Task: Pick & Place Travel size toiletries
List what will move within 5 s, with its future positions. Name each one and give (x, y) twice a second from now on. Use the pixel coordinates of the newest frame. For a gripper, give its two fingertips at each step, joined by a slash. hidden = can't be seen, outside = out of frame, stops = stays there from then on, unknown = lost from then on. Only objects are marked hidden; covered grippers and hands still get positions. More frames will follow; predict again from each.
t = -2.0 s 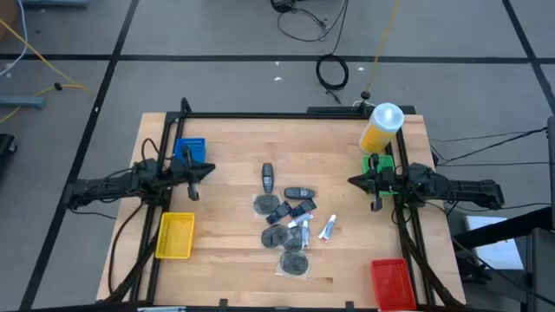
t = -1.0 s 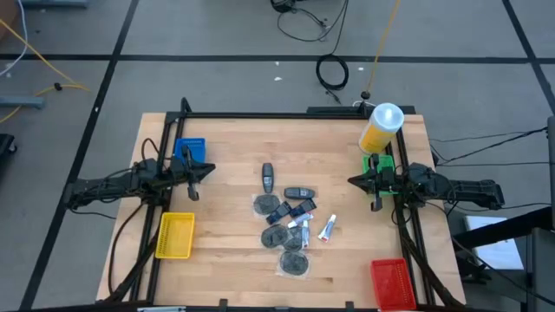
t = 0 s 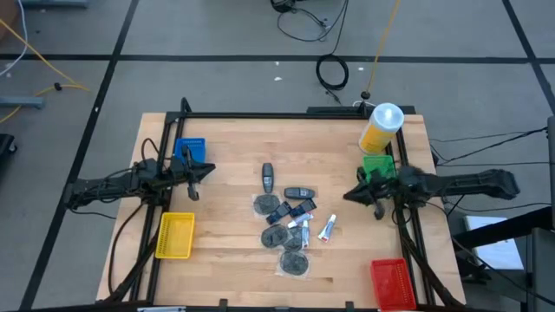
small white toothpaste tube: (327, 228) (327, 228) (327, 228) (328, 219) hidden hidden hidden (372, 176) hidden (372, 176) (372, 176)
robot's left gripper: (216, 165)/(216, 167) (216, 165)/(216, 167) (216, 165)/(216, 166) (216, 165)/(216, 166) (215, 163)/(215, 164) (214, 162)/(214, 163) (216, 164)/(216, 165) (221, 156)/(221, 157) (251, 153)/(252, 155) (265, 151)/(268, 156) (261, 158)/(277, 169)
robot's right gripper: (344, 198)/(344, 198) (334, 222)/(332, 218) (332, 228)/(324, 219) (325, 226)/(324, 224) (351, 195)/(351, 195) (384, 179)/(384, 179) (373, 173)/(376, 173) (368, 169)/(377, 167) (319, 165)/(325, 156) (307, 181)/(310, 170) (307, 180)/(310, 169)

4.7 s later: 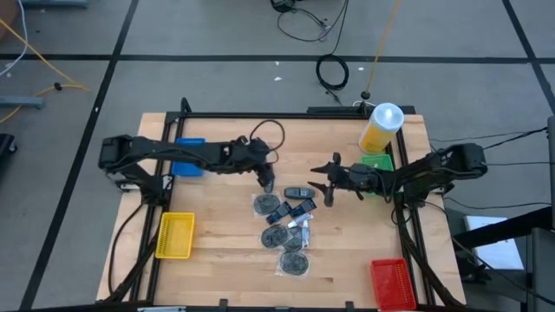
small gray bottle: (268, 178) (268, 178) (268, 178) hidden hidden hidden (198, 158) (187, 154) (185, 158) stops
robot's left gripper: (264, 153)/(273, 163) (258, 159)/(276, 168) (259, 171)/(276, 177) (264, 170)/(276, 175) (262, 169)/(272, 174) (227, 158)/(237, 163) (193, 149)/(204, 154) (179, 149)/(191, 153) (180, 156)/(191, 159) (180, 158)/(191, 162) (175, 156)/(191, 163)

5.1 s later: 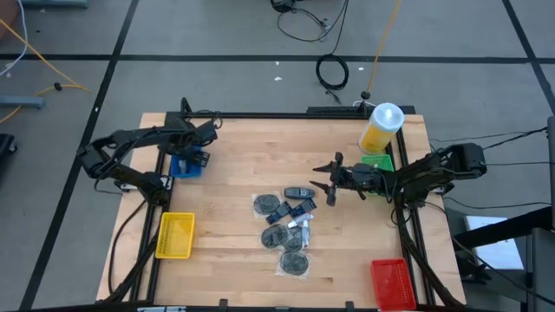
robot's left gripper: (174, 155)/(190, 161) (197, 144)/(211, 153) (256, 153)/(266, 166) (260, 169)/(267, 183) (260, 175)/(266, 189) (260, 176)/(266, 189) (260, 175)/(266, 189) (259, 174)/(266, 187) (252, 164)/(262, 176) (250, 159)/(260, 170) (247, 155)/(258, 164)
robot's right gripper: (309, 180)/(312, 169) (308, 194)/(307, 182) (313, 220)/(309, 210) (311, 231)/(305, 221) (303, 213)/(299, 203) (304, 214)/(299, 203) (302, 210)/(298, 198) (299, 208)/(297, 198) (315, 204)/(315, 202) (350, 240)/(352, 239) (381, 282)/(384, 282)

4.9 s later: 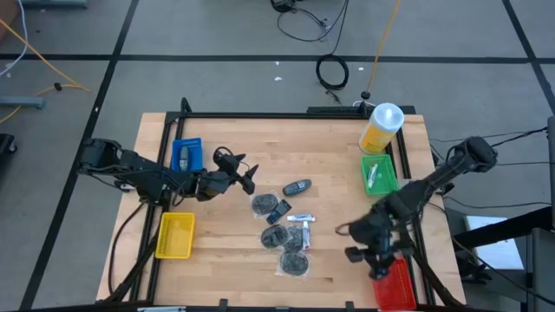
robot's left gripper: (247, 155)/(259, 165) (247, 154)/(258, 164) (247, 154)/(258, 164) (247, 154)/(258, 165) (251, 157)/(261, 169) (262, 172)/(267, 185) (256, 181)/(262, 194) (257, 189)/(262, 202) (260, 198)/(261, 202) (260, 197)/(260, 197) (256, 189)/(256, 189)
robot's right gripper: (379, 280)/(382, 279) (386, 279)/(388, 279) (386, 279)/(392, 278) (389, 282)/(400, 278) (345, 239)/(349, 237) (309, 205)/(310, 198) (301, 188)/(302, 180) stops

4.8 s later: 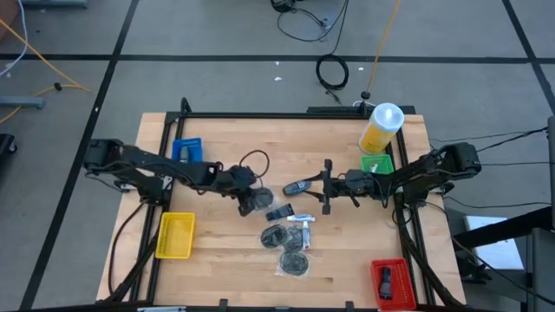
round dark item in clear wrapper: (261, 198) (244, 211) hidden hidden hidden (186, 231) (184, 232) stops
robot's left gripper: (257, 194)/(257, 194) (242, 200)/(242, 200) (199, 232)/(199, 232) (169, 232)/(169, 232) (176, 228)/(176, 228) (179, 230)/(180, 230) (184, 225)/(192, 228) (232, 201)/(235, 203) (271, 189)/(274, 194) (277, 192)/(280, 199) (279, 193)/(282, 199)
robot's right gripper: (302, 189)/(302, 180) (302, 189)/(302, 180) (301, 187)/(302, 178) (301, 187)/(302, 178) (301, 187)/(302, 178) (301, 187)/(302, 178) (301, 187)/(302, 178) (301, 189)/(301, 180) (305, 225)/(302, 214) (306, 224)/(308, 210) (301, 224)/(301, 211)

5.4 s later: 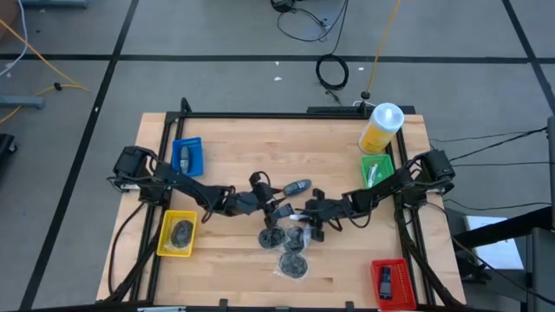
small white toothpaste tube: (303, 217) hidden hidden hidden hidden (382, 181) hidden hidden (382, 181) stops
robot's left gripper: (284, 190)/(287, 197) (283, 177)/(286, 184) (282, 165)/(285, 171) (282, 161)/(285, 167) (279, 171)/(282, 178) (276, 176)/(279, 184) (276, 175)/(280, 185) (269, 179)/(274, 189) (271, 184)/(275, 193) (269, 184)/(273, 193) (277, 180)/(281, 191)
robot's right gripper: (301, 219)/(301, 215) (311, 207)/(312, 205) (358, 183)/(359, 182) (380, 171)/(381, 171) (379, 172)/(382, 171) (361, 169)/(372, 165) (317, 190)/(319, 179) (303, 198)/(303, 179) (294, 196)/(292, 180) (296, 193)/(296, 183) (289, 197)/(288, 186)

